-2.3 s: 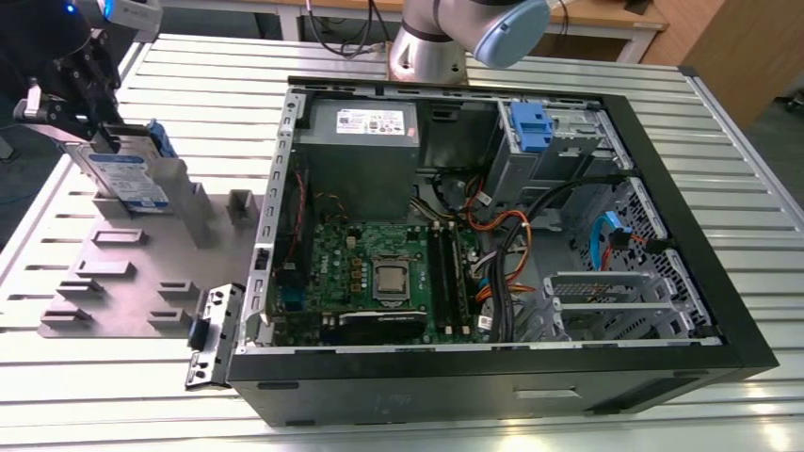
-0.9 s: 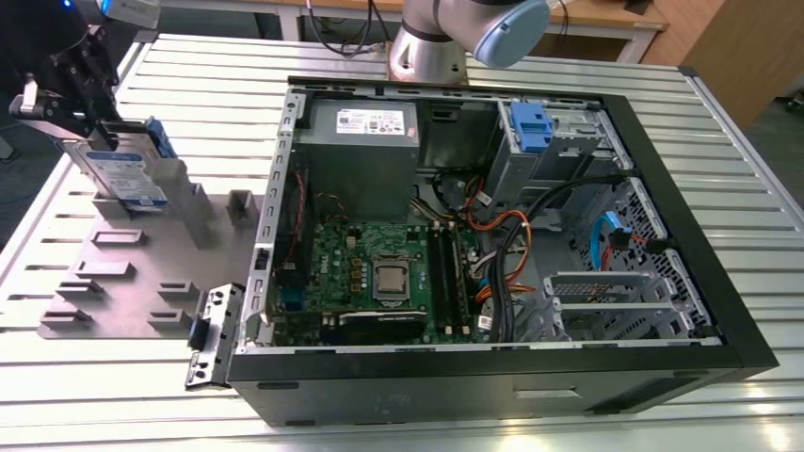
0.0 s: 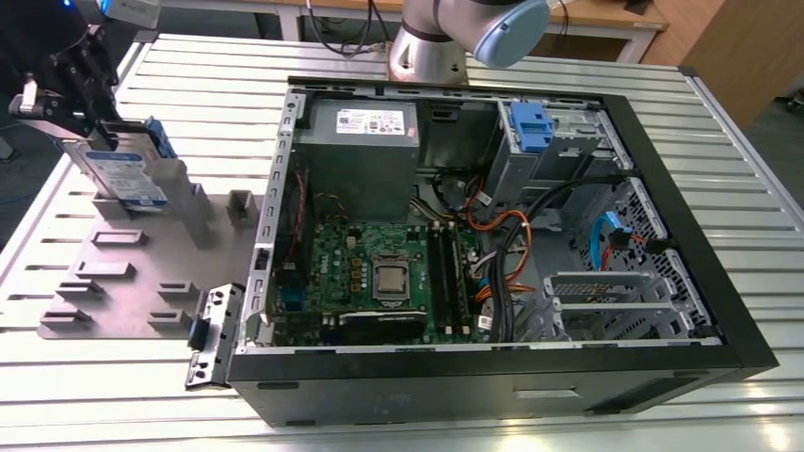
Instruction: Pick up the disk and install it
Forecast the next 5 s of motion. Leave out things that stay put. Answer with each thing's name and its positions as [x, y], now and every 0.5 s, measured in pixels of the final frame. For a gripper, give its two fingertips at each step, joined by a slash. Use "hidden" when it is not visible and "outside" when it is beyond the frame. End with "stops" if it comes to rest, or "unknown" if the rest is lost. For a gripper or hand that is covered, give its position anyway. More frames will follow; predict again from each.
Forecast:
hard disk in blue caddy: [129, 167] [126, 161] [123, 157] [123, 157] [123, 157] [123, 156] [120, 151] [116, 144] [109, 133] [99, 118] [91, 104]
black robot gripper: [104, 149]/[118, 131] [99, 143]/[113, 124] [95, 138]/[109, 119] [95, 138]/[109, 119] [95, 138]/[109, 119] [95, 137]/[108, 118] [90, 131]/[104, 113] [84, 122]/[98, 104] [75, 108]/[89, 89] [62, 92]/[77, 73] [49, 74]/[65, 55]

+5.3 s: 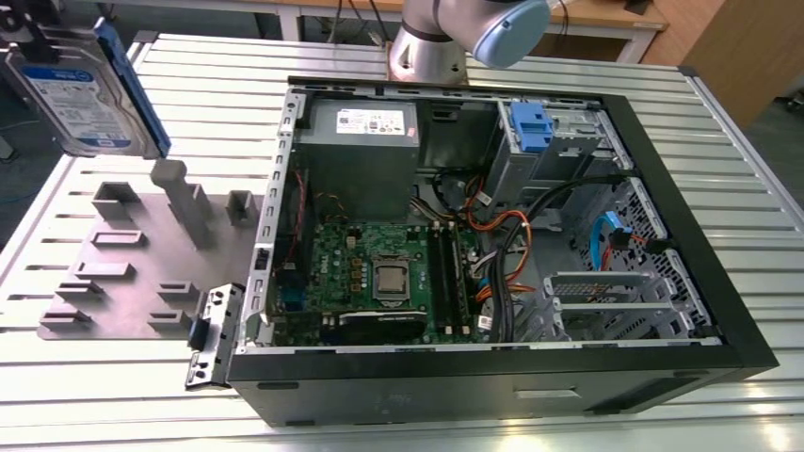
hard disk in blue caddy: [85, 95] [77, 78] [69, 61] [62, 46] [58, 34] [58, 32] [63, 32] [75, 33] [90, 34] [113, 36] [136, 38]
black robot gripper: [41, 63]/[58, 44] [29, 41]/[46, 26] [17, 19]/[35, 7] outside outside outside outside outside outside outside outside

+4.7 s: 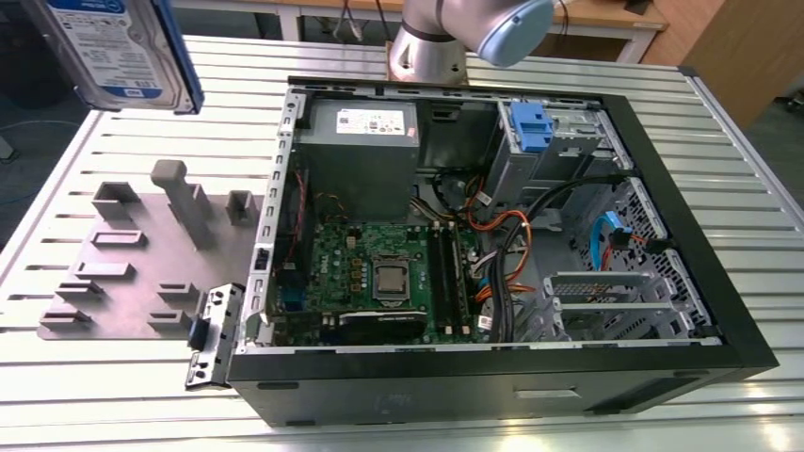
hard disk in blue caddy: [122, 36] [145, 38] [168, 40] [190, 42] [210, 43] [230, 44] [250, 46] [272, 47] [294, 48] [316, 50] [337, 51]
black robot gripper: outside outside outside outside outside outside outside [261, 3]/[265, 0] [284, 5]/[288, 0] [311, 7]/[314, 0] [335, 9]/[337, 0]

